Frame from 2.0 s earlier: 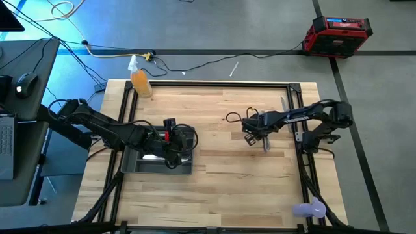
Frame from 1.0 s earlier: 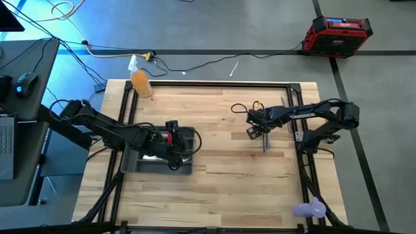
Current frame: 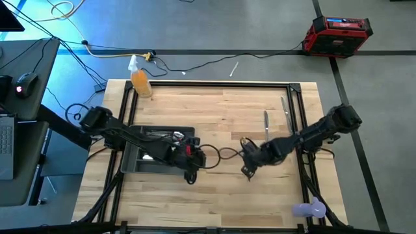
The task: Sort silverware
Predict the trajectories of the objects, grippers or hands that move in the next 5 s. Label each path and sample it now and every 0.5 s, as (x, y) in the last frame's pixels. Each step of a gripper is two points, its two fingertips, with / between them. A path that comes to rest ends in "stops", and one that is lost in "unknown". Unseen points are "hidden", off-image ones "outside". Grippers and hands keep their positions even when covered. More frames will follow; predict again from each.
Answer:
silver table knife: (248, 161) (246, 160) (237, 164) (223, 172) stops
robot's left gripper: (206, 155)/(206, 160) (205, 156)/(205, 161) (206, 160)/(205, 165) (212, 180)/(211, 182) (218, 184)/(218, 184) (222, 179)/(222, 179) stops
robot's right gripper: (246, 166)/(250, 161) (248, 176)/(251, 173) (229, 167)/(232, 163) (230, 180)/(233, 175) (227, 185)/(231, 179) (221, 184)/(226, 179) (220, 184)/(225, 179) (221, 181)/(226, 175) (221, 181)/(226, 176) (218, 182)/(223, 177) (216, 182)/(221, 178)

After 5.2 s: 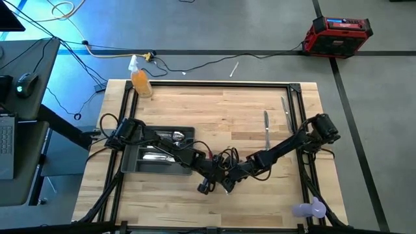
silver table knife: (222, 174) (222, 173) (221, 171) (221, 169) (221, 168) (216, 164) (187, 159) (170, 159) stops
robot's left gripper: (220, 179)/(220, 179) (223, 178)/(223, 178) (224, 177)/(224, 177) (219, 173)/(218, 174) (216, 168)/(214, 172) (215, 170)/(215, 170) (201, 161)/(201, 161) (164, 157)/(164, 157) (157, 155)/(157, 156) (163, 147)/(163, 152) (187, 146)/(188, 152)
robot's right gripper: (220, 180)/(225, 176) (220, 180)/(222, 177) (222, 179)/(223, 177) (228, 175)/(228, 175) (228, 176)/(228, 176) (231, 182)/(233, 175) (240, 173)/(244, 165) (237, 173)/(241, 164) (235, 171)/(239, 163) (242, 154)/(249, 148) (266, 126)/(268, 125)

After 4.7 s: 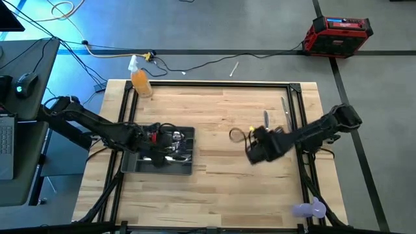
silver table knife: (266, 130) (266, 130) (263, 134) (246, 153) (248, 161) (246, 159) (239, 159) (236, 160) (231, 162) (226, 165) (226, 166)
robot's left gripper: (172, 143)/(173, 148) (188, 145)/(188, 151) (191, 147)/(191, 153) (212, 162)/(211, 167) (226, 156)/(225, 161) (222, 163)/(222, 164) (226, 177)/(226, 177) (222, 164)/(222, 164) (225, 175)/(225, 175) (225, 171)/(225, 171) (227, 169)/(227, 169)
robot's right gripper: (256, 140)/(263, 136) (269, 123)/(269, 123) (265, 128)/(265, 128) (244, 148)/(244, 148) (246, 165)/(246, 165) (251, 158)/(251, 158) (238, 153)/(238, 153) (236, 164)/(239, 161) (229, 166)/(233, 161) (225, 174)/(229, 169) (224, 175)/(227, 170)

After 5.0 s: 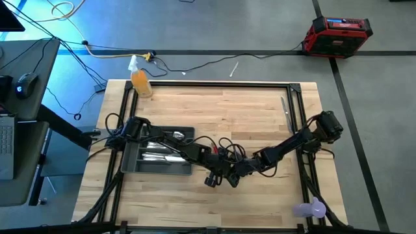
silver table knife: (226, 166) (226, 165) (224, 164) (216, 163) (188, 163) (173, 160) (170, 158) stops
silver table knife: (286, 114) (286, 114) (286, 114) (286, 114) (286, 114) (286, 114) (286, 114) (286, 114) (286, 114) (286, 115) (273, 122)
robot's left gripper: (227, 169)/(227, 169) (227, 167)/(227, 168) (220, 158)/(218, 163) (218, 161)/(218, 162) (191, 158)/(191, 158) (157, 154)/(157, 154) (161, 154)/(161, 157) (175, 145)/(176, 151) (185, 144)/(186, 150) stops
robot's right gripper: (224, 175)/(227, 170) (231, 169)/(231, 169) (231, 169)/(231, 169) (233, 165)/(234, 162) (234, 165)/(237, 159) (234, 166)/(238, 159) (234, 165)/(238, 159) (255, 133)/(261, 129) (281, 119)/(281, 119) (289, 121)/(289, 121) (286, 129)/(286, 129)

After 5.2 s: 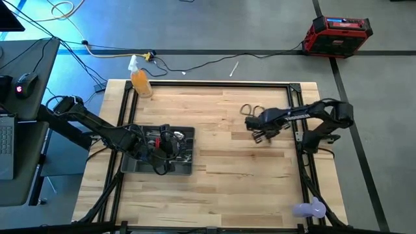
silver table knife: (265, 126) (248, 134) (250, 133) (254, 131) (259, 129) (253, 134) (246, 141) (244, 143) (241, 144) (239, 144) (239, 148)
robot's left gripper: (185, 142)/(186, 148) (211, 142)/(211, 148) (236, 122)/(236, 122) (238, 129)/(238, 129) (231, 140)/(231, 140) (226, 138)/(226, 138) (228, 141)/(228, 141) (236, 149)/(236, 149) (237, 154)/(237, 154) (237, 153)/(237, 153) (231, 155)/(231, 155)
robot's right gripper: (271, 134)/(271, 134) (253, 150)/(253, 150) (258, 142)/(258, 142) (261, 141)/(261, 141) (273, 121)/(273, 121) (258, 130)/(258, 130) (250, 144)/(251, 143) (242, 151)/(246, 147) (237, 151)/(241, 148) (237, 152)/(240, 149) (244, 152)/(244, 152)

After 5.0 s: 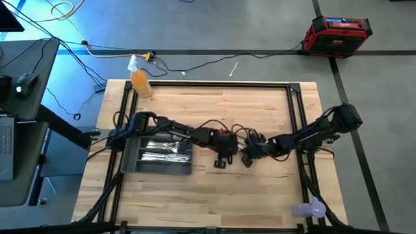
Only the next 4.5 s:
silver table knife: (239, 148) (238, 150) (237, 151) (232, 149) (214, 148) (193, 151) (173, 155) (169, 156) stops
robot's left gripper: (231, 155)/(231, 155) (235, 148)/(234, 155) (237, 148)/(235, 155) (232, 154)/(232, 154) (212, 140)/(212, 140) (166, 149)/(166, 149) (157, 157)/(157, 157) (159, 155)/(159, 159) (165, 144)/(165, 150) (164, 141)/(164, 146)
robot's right gripper: (244, 152)/(244, 152) (242, 156)/(242, 156) (241, 158)/(241, 158) (240, 158)/(240, 157) (230, 165)/(232, 156) (231, 171)/(233, 162) (220, 170)/(223, 162) (220, 170)/(222, 162) (241, 162)/(243, 154) (255, 144)/(255, 138)

